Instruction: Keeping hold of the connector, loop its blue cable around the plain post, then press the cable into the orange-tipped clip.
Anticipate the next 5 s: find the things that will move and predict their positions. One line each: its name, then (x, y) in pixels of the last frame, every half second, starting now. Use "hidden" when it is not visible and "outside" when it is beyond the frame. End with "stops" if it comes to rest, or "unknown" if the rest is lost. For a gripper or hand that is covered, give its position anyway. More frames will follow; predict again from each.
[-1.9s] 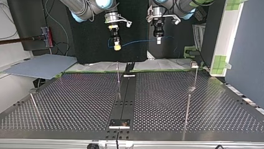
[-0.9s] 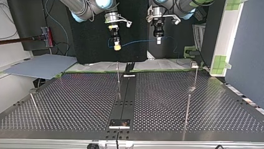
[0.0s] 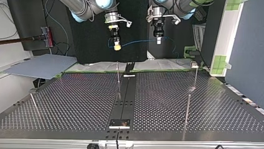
blue cable with connector: (151, 43) (151, 43) (151, 43) (151, 43) (151, 43) (151, 42) (151, 42) (153, 41) (155, 40) (155, 37) (154, 36)
robot's left gripper: (159, 43) (159, 43) (159, 43) (159, 43) (159, 43) (159, 43) (161, 41) (161, 40) (161, 40) (161, 39) (167, 33)
robot's right gripper: (118, 47) (118, 47) (118, 47) (118, 47) (118, 47) (118, 47) (118, 47) (118, 47) (126, 44) (131, 37) (125, 39)

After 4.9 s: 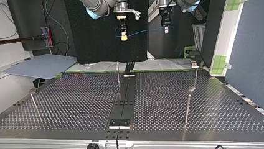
blue cable with connector: (154, 34) (155, 41) (155, 50) (154, 60) (160, 69) (166, 79) (168, 88) (170, 95) (170, 95) stops
robot's left gripper: (167, 32) (166, 42) (172, 52) (183, 64) (206, 80) (222, 96) (219, 111) (211, 114) (209, 112) (206, 111) (199, 109)
robot's right gripper: (124, 37) (130, 47) (130, 56) (124, 66) (120, 72) (120, 84) (116, 97) (109, 102) (111, 100) stops

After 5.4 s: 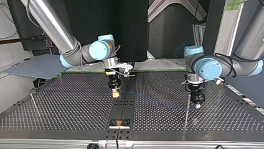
blue cable with connector: (168, 95) (170, 90) (170, 87) (170, 86) (167, 84) (165, 82) (164, 82) (162, 81) (161, 81) (162, 81) (164, 80)
robot's left gripper: (199, 107) (197, 106) (193, 99) stops
robot's right gripper: (117, 92) (131, 79) (131, 68) (131, 61) (128, 53) (122, 44) (114, 37) (108, 39) (107, 39) (106, 42) (105, 42)

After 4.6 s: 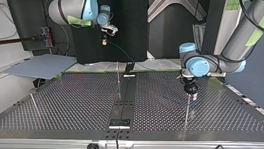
robot's left gripper: (192, 97) (192, 97) (192, 97) (192, 96) (191, 96) (185, 94) (180, 83) (188, 77) (202, 85) (212, 93) (192, 82)
robot's right gripper: (106, 42) (104, 42) (102, 39) (99, 45) (96, 53) stops

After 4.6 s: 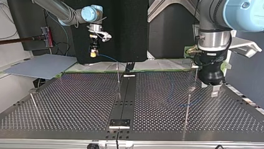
robot's left gripper: (210, 91) (191, 82) (192, 82) (193, 82) (199, 79) (196, 80) (179, 85) (162, 93) (167, 95) (165, 95) (165, 96)

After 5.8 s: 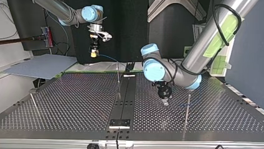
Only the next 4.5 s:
robot's left gripper: (168, 101) (170, 99) (173, 93) (169, 88) (165, 84) (169, 84) (171, 85) (176, 83) (173, 80) (170, 76)

